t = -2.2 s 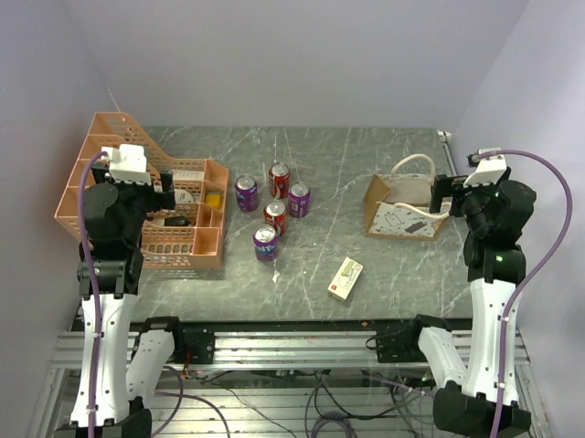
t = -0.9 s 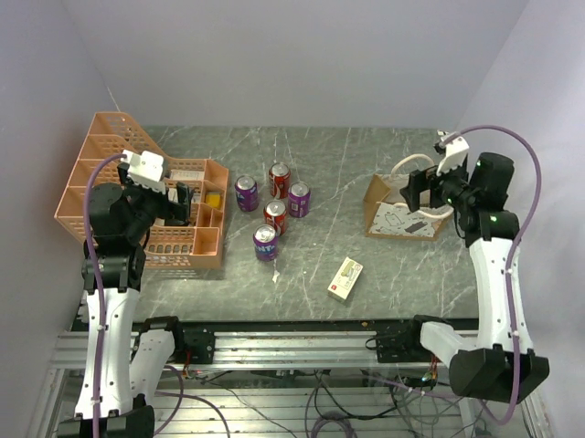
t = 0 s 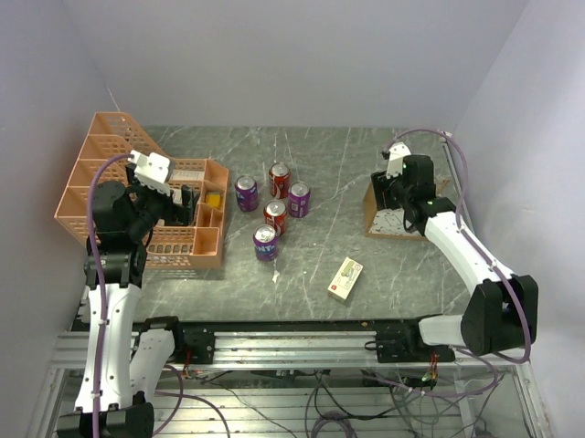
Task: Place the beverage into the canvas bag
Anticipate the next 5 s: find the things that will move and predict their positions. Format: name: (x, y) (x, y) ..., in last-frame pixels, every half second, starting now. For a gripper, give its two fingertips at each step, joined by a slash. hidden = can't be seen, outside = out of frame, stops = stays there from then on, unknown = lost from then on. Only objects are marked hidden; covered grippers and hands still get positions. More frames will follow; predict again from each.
canvas bag with rope handles: (406, 206) (397, 207) (367, 209) (360, 211) stops
purple soda can: (299, 200) (299, 200) (299, 200) (299, 200) (299, 200) (299, 200) (299, 200) (310, 192) (323, 182) (336, 172) (368, 183)
robot's left gripper: (165, 179)/(198, 192) (167, 182)/(199, 196) (179, 190)/(207, 205) (187, 191)/(213, 209) (187, 194)/(213, 212) (185, 192)/(212, 210) (185, 192)/(212, 210) (186, 192)/(213, 210) (188, 193)/(214, 212) (223, 186)/(241, 209) (290, 189)/(294, 217)
robot's right gripper: (376, 196)/(396, 190) (361, 198)/(370, 194) (332, 211)/(340, 207) (320, 206)/(337, 193) (306, 194)/(322, 171) (290, 200)/(305, 180) (292, 196)/(308, 179) (293, 203)/(307, 190) (294, 189)/(307, 175) (329, 173)/(346, 154) (372, 185)/(392, 173)

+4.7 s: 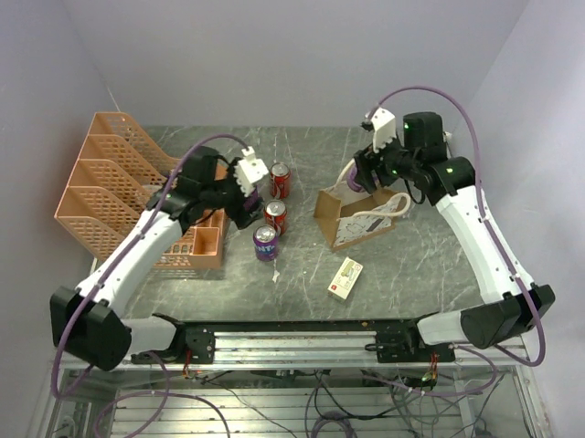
canvas bag with rope handles: (356, 212) (356, 212) (356, 212) (356, 212) (356, 212) (354, 215) (346, 219) (343, 225) stops
purple soda can: (360, 176) (373, 188) (369, 192) (374, 190) (377, 189) (379, 189) (358, 195) (350, 198) (342, 201) (344, 206) (348, 209)
robot's left gripper: (251, 189)/(264, 215) (309, 194)/(308, 222) (331, 196)/(322, 223) (347, 195)/(335, 218) (341, 210)/(335, 221) (330, 230)/(328, 233) (328, 237)/(328, 237) (328, 238)/(328, 238) (326, 242)/(326, 242) stops
robot's right gripper: (356, 178)/(375, 163) (370, 188)/(389, 176) (365, 190)/(384, 180) (366, 192)/(385, 185) (370, 190)/(390, 184) (375, 185)/(396, 179) (353, 196)/(372, 185) (345, 204)/(361, 191) (339, 211)/(352, 196) (342, 216)/(357, 203) (341, 212)/(358, 202)

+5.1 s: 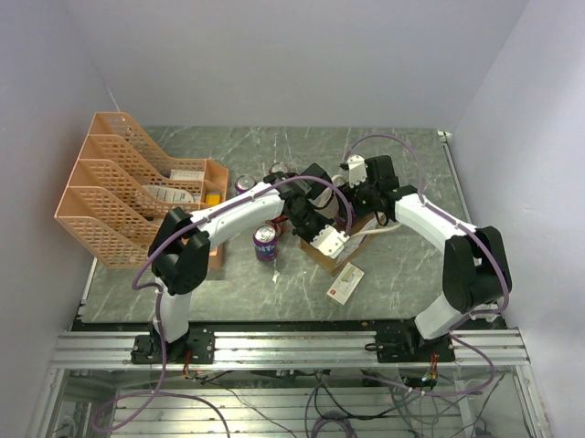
robot's left gripper: (323, 243)/(323, 243) (323, 242)/(323, 242) (325, 241)/(325, 241) (326, 239)/(325, 240) (330, 230)/(322, 242) (308, 209)/(302, 232) (243, 205)/(249, 228) (197, 175)/(217, 192) (197, 172)/(217, 189) (198, 170)/(218, 187) (192, 167)/(215, 182)
robot's right gripper: (341, 213)/(359, 203) (340, 211)/(358, 201) (339, 207)/(360, 196) (340, 197)/(361, 184) (350, 184)/(373, 168) (344, 197)/(362, 174) (327, 207)/(337, 177) (280, 243)/(281, 214) (273, 251)/(275, 224) (268, 251)/(270, 225) (258, 250)/(260, 228)

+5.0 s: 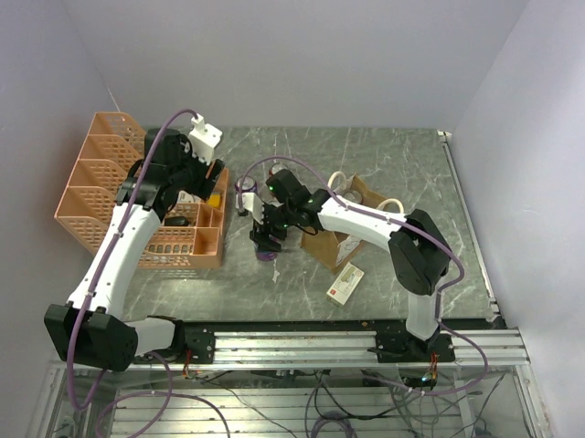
purple soda can: (265, 243) (269, 245) (292, 215) (322, 184) (359, 184) (361, 194) (363, 202) (360, 207) (359, 210) (360, 213) (354, 216)
robot's left gripper: (192, 167)/(215, 182) (190, 164)/(218, 181) (211, 157)/(235, 177) (254, 167)/(268, 196) (290, 187)/(290, 218) (320, 218)/(308, 245) (334, 222)/(319, 249) (341, 225)/(328, 248) (336, 236)/(330, 245) (332, 245)/(331, 246) (330, 248)/(330, 248)
robot's right gripper: (258, 249)/(260, 229) (262, 249)/(263, 229) (269, 226)/(270, 201) (318, 191)/(325, 164) (354, 189)/(366, 167) (357, 190)/(371, 173) (355, 195)/(370, 181) (353, 199)/(368, 186) (354, 206)/(369, 194) (359, 209)/(375, 197) (351, 213)/(366, 200)

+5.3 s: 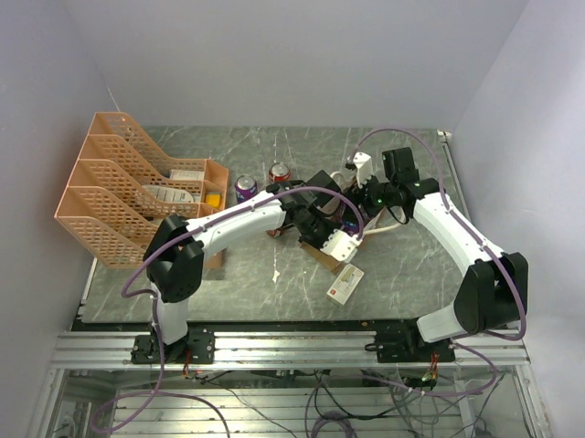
purple soda can: (350, 217) (337, 218) (333, 220) stops
robot's left gripper: (329, 248)/(329, 248) (328, 249)/(328, 249) (328, 250)/(328, 250) (328, 250)/(328, 250) (328, 250)/(328, 250) (328, 250)/(328, 250) (328, 250)/(328, 250) (328, 249)/(327, 250) (328, 228)/(320, 244) (275, 193)/(276, 220) (187, 143)/(217, 161)
robot's right gripper: (343, 217)/(356, 204) (330, 218)/(343, 205) (324, 214)/(337, 202) (323, 220)/(335, 207) (321, 223)/(332, 209) (318, 224)/(331, 207) (318, 215)/(331, 196) (332, 207)/(347, 186) (347, 211)/(364, 188) (341, 198)/(356, 171) (282, 200)/(295, 172)

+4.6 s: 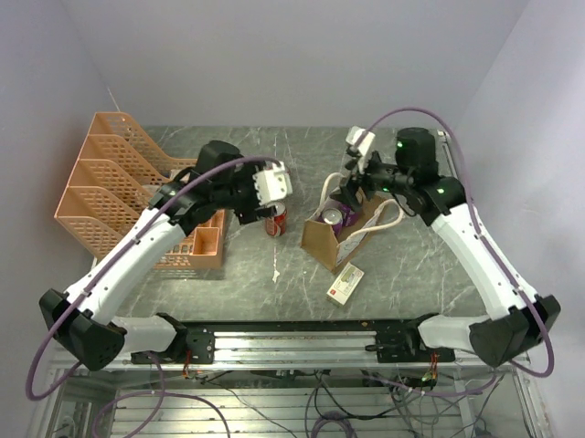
red cola can: (275, 218) (275, 218) (275, 218) (275, 218) (277, 209) (285, 196) (317, 182) (358, 184) (378, 184) (374, 185) (365, 193)
robot's left gripper: (259, 179)/(267, 209) (177, 143)/(209, 157) (183, 141)/(214, 155) (183, 140)/(214, 155) (185, 142)/(216, 157) (192, 143)/(219, 158) (235, 163)/(251, 187) (285, 205)/(282, 231) (325, 226)/(313, 250) (340, 222)/(325, 245) (337, 236)/(332, 244)
robot's right gripper: (330, 195)/(344, 167) (277, 204)/(289, 177) (270, 219)/(284, 194) (267, 224)/(278, 205) (272, 221)/(281, 204) (282, 201)/(290, 179) (315, 190)/(324, 166) (369, 187)/(383, 167) (381, 186)/(396, 171) (374, 187)/(388, 174) (368, 192)/(382, 180)

